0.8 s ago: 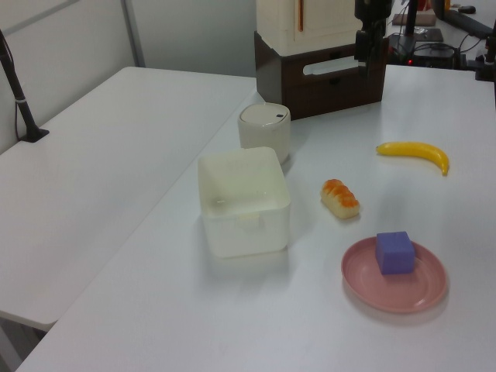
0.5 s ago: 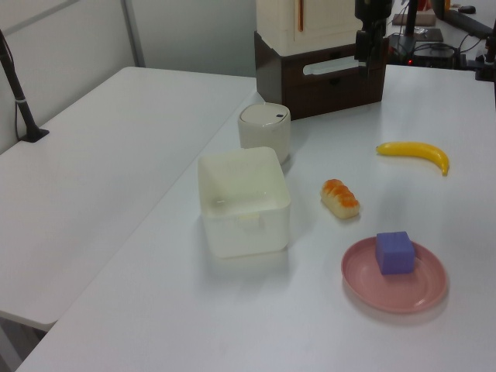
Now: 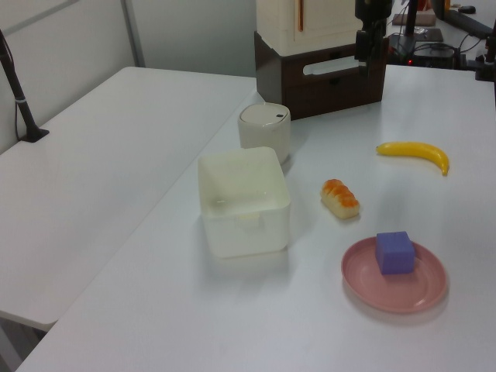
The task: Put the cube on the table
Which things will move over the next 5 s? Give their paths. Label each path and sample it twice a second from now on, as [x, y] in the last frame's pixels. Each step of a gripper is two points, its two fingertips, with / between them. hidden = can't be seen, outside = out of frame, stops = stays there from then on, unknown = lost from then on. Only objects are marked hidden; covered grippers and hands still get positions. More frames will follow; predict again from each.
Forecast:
gripper: [375, 59]/[364, 74] [375, 59]/[364, 74] [375, 60]/[364, 76] [374, 61]/[364, 77] [371, 61]/[364, 77] [369, 60]/[358, 75] [367, 86]/[364, 102] [374, 140]/[384, 161] [392, 190]/[411, 214] [389, 225]/[403, 253] [393, 237]/[401, 255]

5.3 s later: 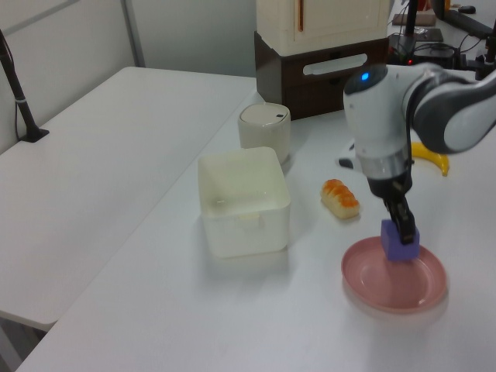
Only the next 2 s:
purple cube: [400, 239] [381, 193] [360, 149] [329, 151] [329, 151]
gripper: [398, 227]/[407, 244] [382, 182]/[386, 195] [364, 137]/[366, 147] [355, 110]/[354, 129] [363, 78]/[354, 96]

